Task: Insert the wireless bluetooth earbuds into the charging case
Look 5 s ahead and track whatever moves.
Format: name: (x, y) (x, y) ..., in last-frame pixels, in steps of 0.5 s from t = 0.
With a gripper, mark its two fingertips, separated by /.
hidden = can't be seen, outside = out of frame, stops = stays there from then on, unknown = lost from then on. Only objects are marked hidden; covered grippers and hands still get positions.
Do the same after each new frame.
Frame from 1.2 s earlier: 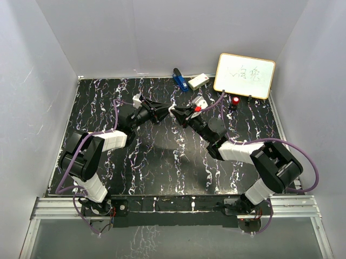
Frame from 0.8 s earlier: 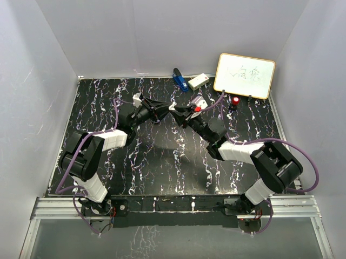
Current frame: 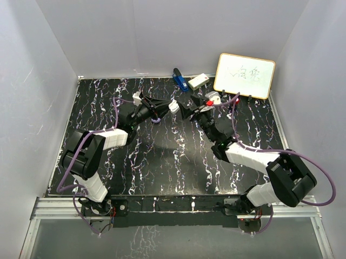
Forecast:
white earbud charging case: (174, 107) (166, 105) (161, 105) (161, 108) (163, 107) (161, 106) (164, 111) (171, 117) (176, 121) stops
robot's left gripper: (173, 104)/(172, 102) (166, 102)/(165, 99) (157, 102)/(156, 99) (159, 107)/(158, 104) (160, 107)/(158, 104) (159, 106)/(158, 103) (166, 116)/(166, 114) (174, 113)/(175, 111) (175, 118)/(176, 116) (173, 120)/(175, 119) (166, 121)/(177, 113)
robot's right gripper: (179, 100)/(191, 95) (181, 105)/(195, 102) (171, 122)/(184, 116) (160, 114)/(174, 108) (161, 110)/(176, 105) (178, 111)/(195, 108) (191, 97)/(212, 98) (189, 97)/(210, 96) stops

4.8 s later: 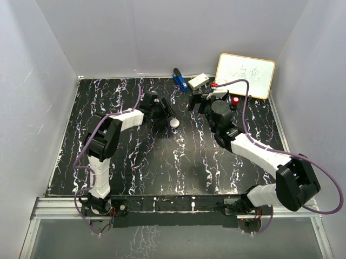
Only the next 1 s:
robot's left gripper: (168, 122)/(177, 116) (149, 95)/(164, 87) (92, 95)/(111, 82)
robot's right gripper: (190, 95)/(210, 94) (198, 93)/(218, 96) (211, 94)/(229, 102)

